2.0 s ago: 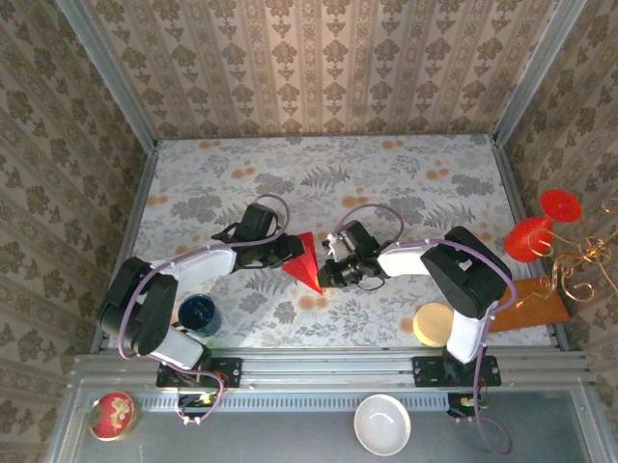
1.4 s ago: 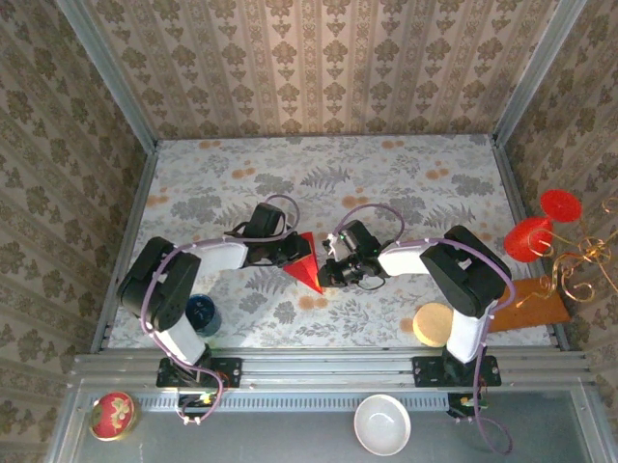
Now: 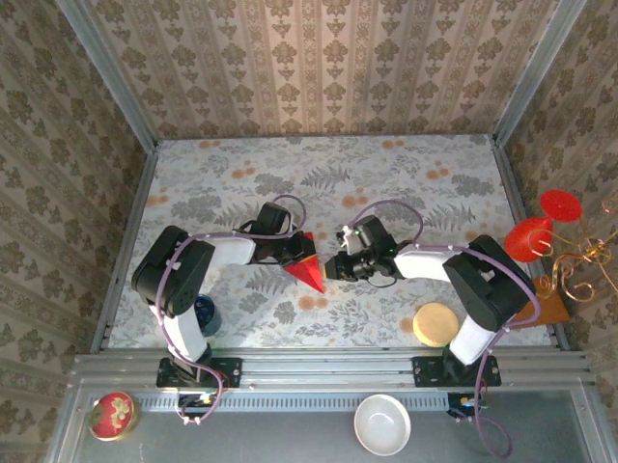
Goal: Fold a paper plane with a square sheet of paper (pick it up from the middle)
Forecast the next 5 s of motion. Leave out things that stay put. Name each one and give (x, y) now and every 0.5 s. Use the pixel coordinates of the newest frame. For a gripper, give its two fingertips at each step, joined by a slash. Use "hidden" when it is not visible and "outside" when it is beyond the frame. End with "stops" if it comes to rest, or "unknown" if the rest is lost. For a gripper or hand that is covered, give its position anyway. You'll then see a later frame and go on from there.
robot's left gripper: (313, 254)/(316, 252) (314, 254)/(316, 253) (314, 254)/(317, 253) (315, 255)/(317, 253) (306, 242)/(309, 241) (313, 260)/(316, 259) (311, 261)/(314, 260) (310, 260)/(313, 259) (305, 260)/(308, 259) stops
robot's right gripper: (324, 273)/(328, 274) (314, 279)/(316, 279) (316, 283)/(319, 283) (318, 284)/(320, 285) (321, 288)/(323, 288) (321, 288)/(323, 288) (321, 288)/(322, 288) (321, 288)/(322, 288) (321, 289)/(323, 288) (318, 288)/(323, 287) (317, 273)/(320, 273)

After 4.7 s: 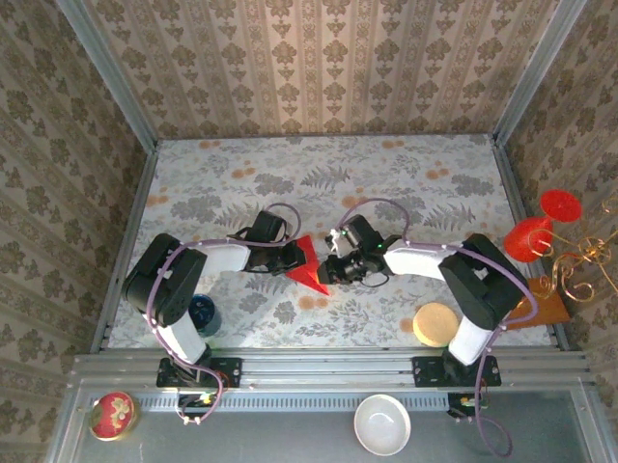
robot's left gripper: (302, 263)/(304, 262) (302, 263)/(304, 262) (302, 261)/(305, 260) (310, 268)/(312, 268) (297, 261)/(298, 261) (273, 242)/(275, 240) (289, 237)/(290, 237) (304, 260)/(305, 259) stops
robot's right gripper: (319, 280)/(324, 280) (315, 275)/(318, 275) (317, 279)/(319, 279) (317, 279)/(318, 279) (318, 280)/(319, 280) (319, 280)/(319, 280) (318, 280)/(319, 280) (317, 279)/(318, 279) (314, 273)/(315, 273) (317, 279)/(318, 279) (330, 294)/(331, 294)

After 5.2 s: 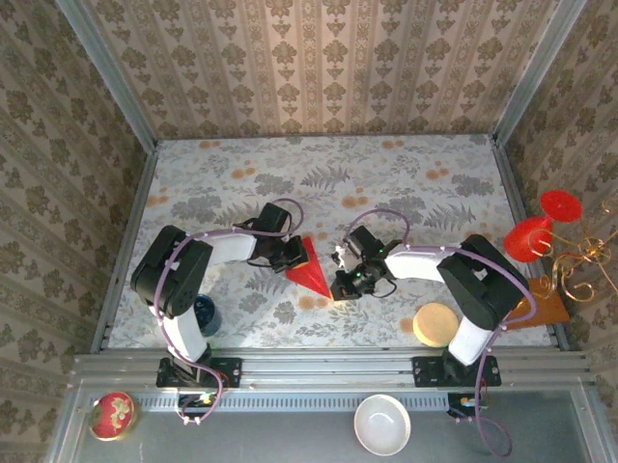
red folded paper: (304, 265) (302, 264) (302, 264) (298, 251) (294, 239) (292, 228) (294, 223) (295, 225) (289, 226) (278, 233) (285, 241)
robot's left gripper: (305, 262)/(305, 262) (301, 254)/(307, 251) (271, 263)/(282, 253) (272, 260)/(284, 250) (285, 242)/(297, 230) (297, 230)/(303, 225) (298, 226)/(301, 224) (300, 228)/(301, 227) (294, 222)/(296, 221) (279, 234)/(280, 235) (284, 241)/(286, 243)
robot's right gripper: (334, 299)/(335, 298) (330, 278)/(339, 278) (308, 258)/(316, 258) (309, 256)/(309, 256) (304, 227)/(305, 227) (305, 218)/(305, 218) (307, 218)/(308, 218) (309, 214)/(314, 217) (335, 211)/(343, 214) (369, 216)/(380, 221) (379, 223)/(390, 229)

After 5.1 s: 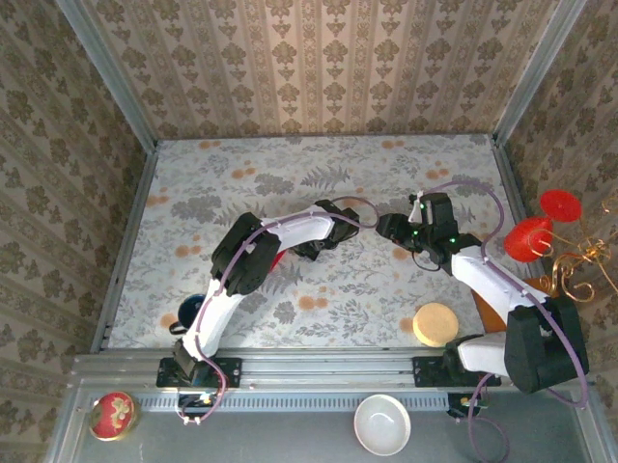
red folded paper: (287, 243) (297, 245) (305, 246) (307, 246) (307, 246) (307, 247) (308, 247) (308, 247) (308, 247) (315, 246) (323, 245)
robot's left gripper: (286, 242)/(289, 245) (298, 249)/(307, 252) (324, 255)/(341, 257) (294, 257)/(311, 253) (293, 251)/(307, 245) (294, 255)/(307, 248) (294, 255)/(305, 249) (294, 255)/(303, 250) (294, 255)/(303, 250) (293, 256)/(301, 252) (301, 254)/(318, 256)
robot's right gripper: (379, 224)/(390, 230) (381, 223)/(393, 230) (385, 221)/(399, 230) (375, 225)/(389, 234) (355, 237)/(370, 244) (330, 257)/(344, 264) (317, 254)/(327, 261) (315, 250)/(322, 255) (317, 249)/(323, 254) (321, 248)/(322, 249) (337, 246)/(337, 246)

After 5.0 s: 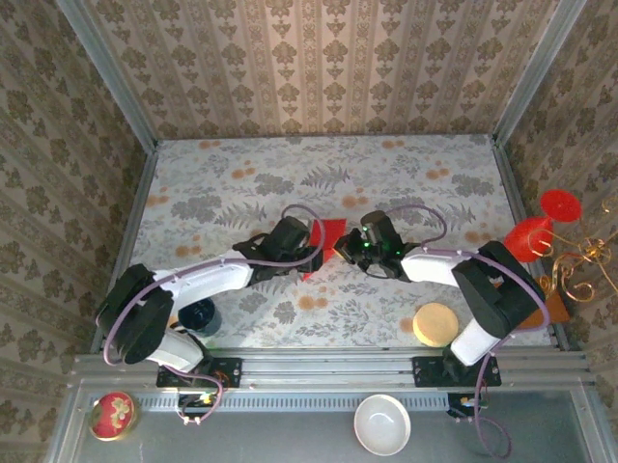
red folded paper: (323, 245) (336, 247) (336, 250) stops
robot's left gripper: (300, 254)/(317, 256) (325, 261)/(337, 273) (332, 257)/(338, 264) (329, 260)/(334, 265) (331, 263)/(331, 263) (323, 269)/(323, 270) (322, 262)/(322, 262) (328, 266)/(328, 266) stops
robot's right gripper: (336, 246)/(337, 246) (348, 248)/(349, 249) (345, 248)/(346, 249) (346, 248)/(347, 248) (346, 241)/(353, 255) (358, 233)/(369, 249) (361, 243)/(374, 256) (350, 247)/(366, 256) (339, 244)/(357, 253) stops

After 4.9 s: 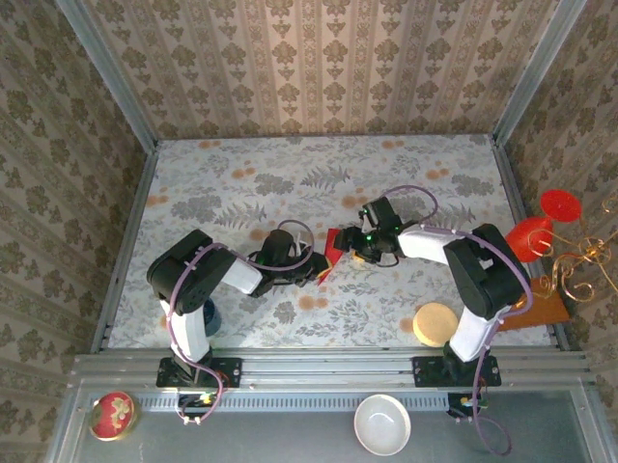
robot's left gripper: (331, 266)/(331, 266) (327, 268)/(329, 266) (317, 274)/(323, 270) (319, 267)/(331, 265) (317, 273)/(329, 273) stops

